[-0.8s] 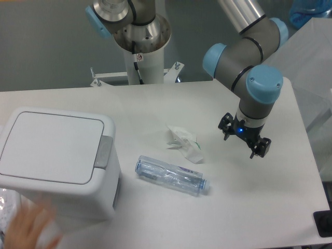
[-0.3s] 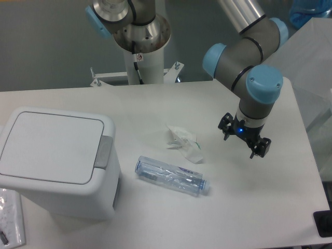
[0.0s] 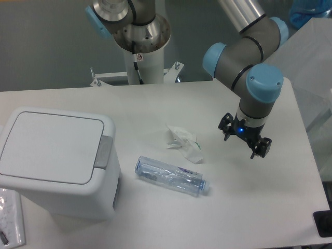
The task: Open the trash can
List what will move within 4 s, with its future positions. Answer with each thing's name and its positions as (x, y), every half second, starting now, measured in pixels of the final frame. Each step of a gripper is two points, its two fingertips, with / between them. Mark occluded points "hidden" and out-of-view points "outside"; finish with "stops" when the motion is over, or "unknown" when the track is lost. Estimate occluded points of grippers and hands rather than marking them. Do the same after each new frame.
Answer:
gripper: (252, 155)/(228, 139) (247, 163)/(219, 149) (232, 172)/(199, 166) (213, 188)/(176, 184) (166, 168)/(125, 161) (154, 164)/(116, 156) (148, 169)/(109, 160) (149, 171)/(110, 162) (180, 171)/(140, 163)

